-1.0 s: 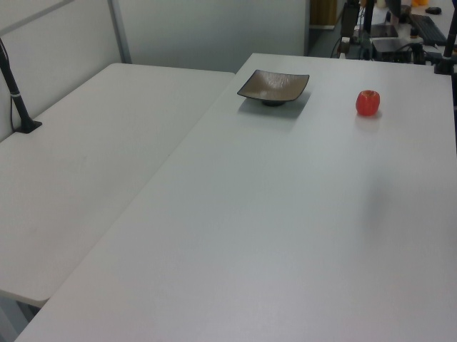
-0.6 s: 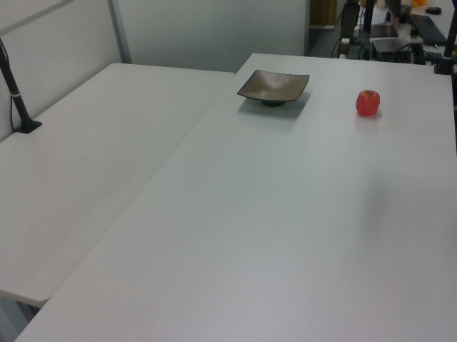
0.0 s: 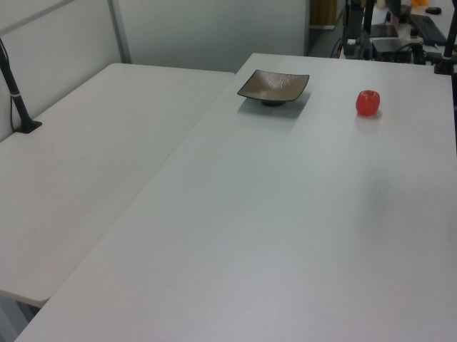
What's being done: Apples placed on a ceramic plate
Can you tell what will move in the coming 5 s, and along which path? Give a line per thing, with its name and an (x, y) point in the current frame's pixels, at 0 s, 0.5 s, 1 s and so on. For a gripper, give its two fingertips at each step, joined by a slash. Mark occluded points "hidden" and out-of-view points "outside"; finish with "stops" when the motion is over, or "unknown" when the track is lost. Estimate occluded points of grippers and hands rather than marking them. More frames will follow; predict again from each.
red apple: (368, 103) (368, 103) (368, 103) (368, 103) (368, 103) (368, 103) (367, 102) (367, 99) (359, 82) (333, 63) (299, 64)
gripper: (346, 43)/(348, 54) (356, 39)/(363, 50) (359, 26)/(365, 39) (356, 54)/(360, 68) (362, 80)/(368, 94) (365, 93)/(373, 109) (367, 97)/(374, 111) (368, 97)/(375, 110) (360, 79)/(364, 91) (337, 60)/(333, 72) (304, 62)/(293, 72)

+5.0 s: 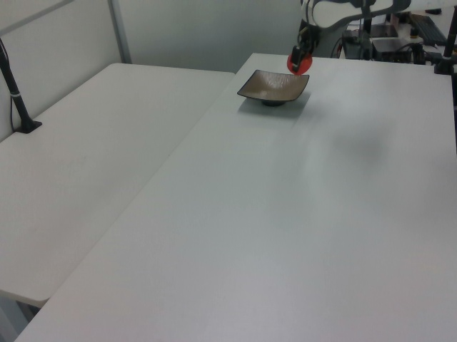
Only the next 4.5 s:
red apple: (300, 63) (283, 82) (276, 85) (277, 88) stops
gripper: (305, 62)/(294, 71) (290, 81)/(278, 90) (283, 84)/(270, 92) (286, 83)/(269, 94) (281, 78)/(265, 88) (280, 75)/(263, 85) (289, 39)/(271, 47) (323, 18)/(306, 25) (354, 18)/(340, 26) (352, 38)/(341, 48)

